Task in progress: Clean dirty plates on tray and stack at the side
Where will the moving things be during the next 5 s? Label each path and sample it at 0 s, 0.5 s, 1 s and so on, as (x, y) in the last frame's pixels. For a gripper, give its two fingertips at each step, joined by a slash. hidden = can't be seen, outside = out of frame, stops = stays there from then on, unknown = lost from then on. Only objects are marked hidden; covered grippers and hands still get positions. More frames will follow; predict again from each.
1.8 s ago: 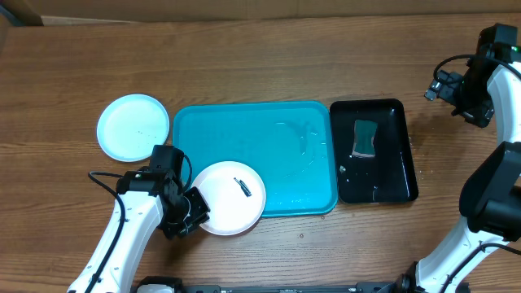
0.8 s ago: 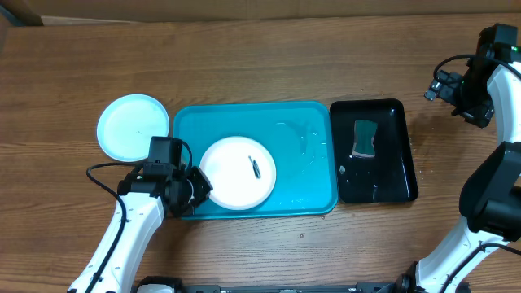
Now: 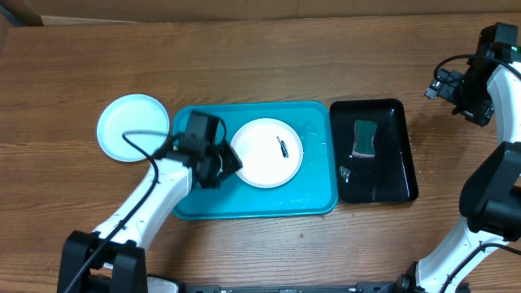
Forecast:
robot's left gripper: (225, 170)/(238, 161) (214, 151)/(229, 144) (222, 159)/(235, 155) (225, 161)/(233, 159) stops
robot's right gripper: (429, 101)/(466, 120) (429, 101)/(466, 120) (429, 101)/(466, 120) (429, 101)/(466, 120) (430, 98)/(467, 117) (407, 96)/(438, 117) (367, 122)/(395, 132) (351, 148)/(367, 149) (350, 140)/(374, 142) (352, 142)/(380, 144) (356, 143)/(375, 146)

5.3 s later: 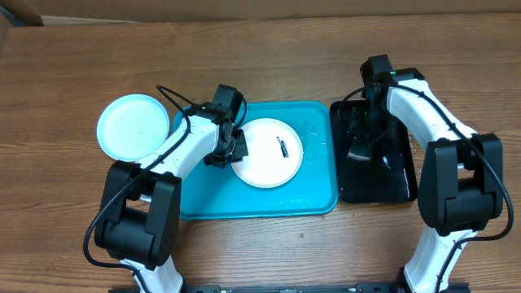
green sponge: (361, 142) (361, 144) (363, 140) (366, 137) (367, 137) (370, 138) (315, 114) hidden hidden (289, 140) (288, 141)
robot's right gripper: (353, 142)/(372, 145) (362, 146)/(362, 146) (363, 142)/(363, 142) (364, 137)/(364, 137) (365, 140)/(365, 140) (368, 134)/(368, 134) (307, 116)/(307, 116) (278, 134)/(278, 134) (285, 141)/(285, 141) (291, 138)/(291, 138) (286, 142)/(286, 142)

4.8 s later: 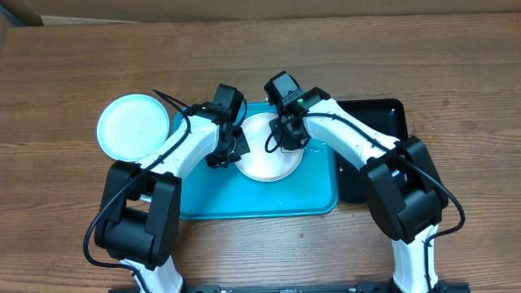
green sponge: (289, 141) (283, 145) (282, 149) (345, 117) (372, 137) (369, 136) (366, 136) stops
robot's right gripper: (289, 140)/(289, 140) (280, 144)/(281, 144) (268, 145)/(268, 145) (354, 117)/(354, 117) (364, 136)/(377, 136) (359, 130)/(359, 130) (347, 136)/(347, 136) (343, 138)/(343, 138) (337, 132)/(337, 132) (334, 133)/(334, 133) (334, 126)/(338, 126)

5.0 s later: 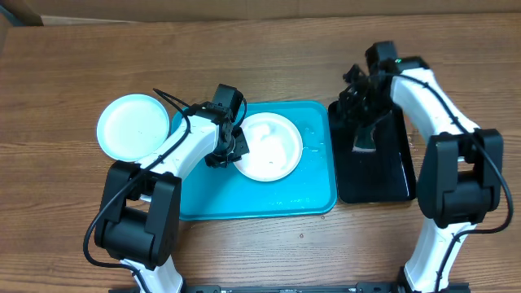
white plate: (267, 147) (267, 147) (267, 147) (268, 149) (266, 105) (305, 92) (356, 102) (397, 101) (395, 109) (381, 143) (293, 97)
robot's left gripper: (230, 159)/(233, 158) (229, 158)/(235, 156) (229, 159)/(236, 156) (233, 159)/(233, 159) (226, 108)/(226, 108) (272, 91)/(272, 91) (317, 96)/(317, 96) (376, 99)/(376, 99) (378, 98)/(378, 99) (349, 127)/(349, 127) (276, 98)/(276, 98)
robot's right gripper: (334, 126)/(338, 126) (414, 99)/(421, 103) (433, 98)/(465, 121) stops

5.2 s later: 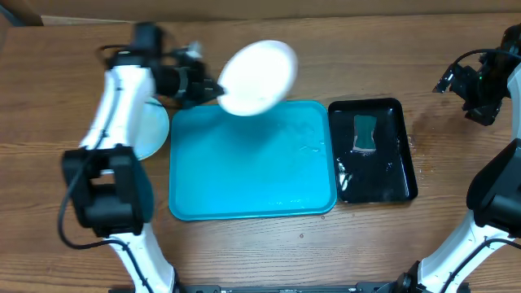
white plate: (257, 78) (164, 96) (145, 111) (130, 122) (131, 124) stops
robot's left gripper: (215, 94)/(215, 94) (98, 138)/(98, 138) (87, 143)/(88, 143) (83, 146)/(103, 129) (107, 134)/(136, 110) (120, 129)/(149, 107) stops
robot's right gripper: (433, 94)/(466, 117) (433, 94)/(466, 117) (433, 94)/(466, 117) (433, 94)/(466, 117) (433, 94)/(466, 117) (433, 94)/(466, 117) (433, 94)/(466, 117) (406, 76)/(442, 94) (355, 73)/(405, 67) (426, 123)/(504, 93) (381, 163)/(438, 140)

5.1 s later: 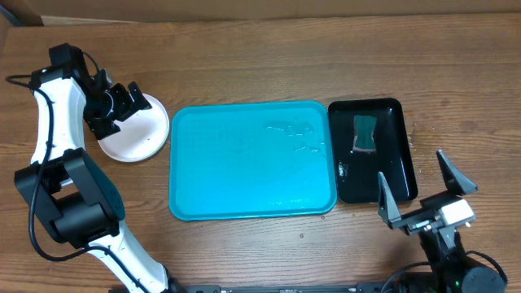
robot's left gripper: (120, 129)/(150, 107) (120, 129)/(150, 107) (120, 129)/(150, 107) (120, 129)/(150, 107) (120, 129)/(150, 107) (125, 122)/(156, 103) (156, 83)/(203, 77) (146, 136)/(195, 133) (141, 156)/(189, 157) (136, 156)/(184, 160) (138, 177)/(179, 169)
robot's right gripper: (377, 164)/(431, 142) (371, 166)/(417, 150) (371, 170)/(415, 158) stops

